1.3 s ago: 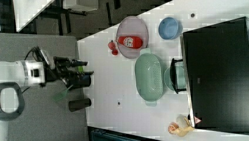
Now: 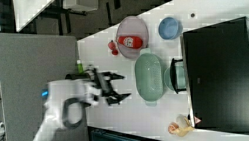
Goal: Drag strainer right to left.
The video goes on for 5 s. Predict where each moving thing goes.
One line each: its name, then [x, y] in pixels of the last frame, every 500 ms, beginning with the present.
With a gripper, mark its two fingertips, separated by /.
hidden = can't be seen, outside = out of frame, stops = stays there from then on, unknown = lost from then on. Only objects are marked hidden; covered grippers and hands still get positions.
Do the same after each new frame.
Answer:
green oval strainer: [149, 77] [149, 77] [147, 79] [144, 82] [137, 84] [129, 85] [122, 86] [116, 85] [112, 85] [108, 86] [103, 87]
black two-finger gripper: [125, 78]/[131, 94] [143, 79]/[146, 95] [147, 78]/[149, 93] [144, 77]/[145, 92] [136, 79]/[137, 93] [128, 81]/[129, 95] [120, 82]/[122, 95] [116, 80]/[117, 94] [111, 80]/[112, 93] [106, 82]/[107, 95] [102, 84]/[103, 96]

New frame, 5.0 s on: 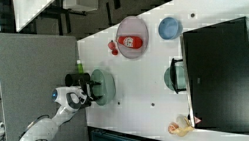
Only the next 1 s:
black two-finger gripper: [102, 84]/[103, 96] [89, 76]/[91, 91] [77, 68]/[81, 86]

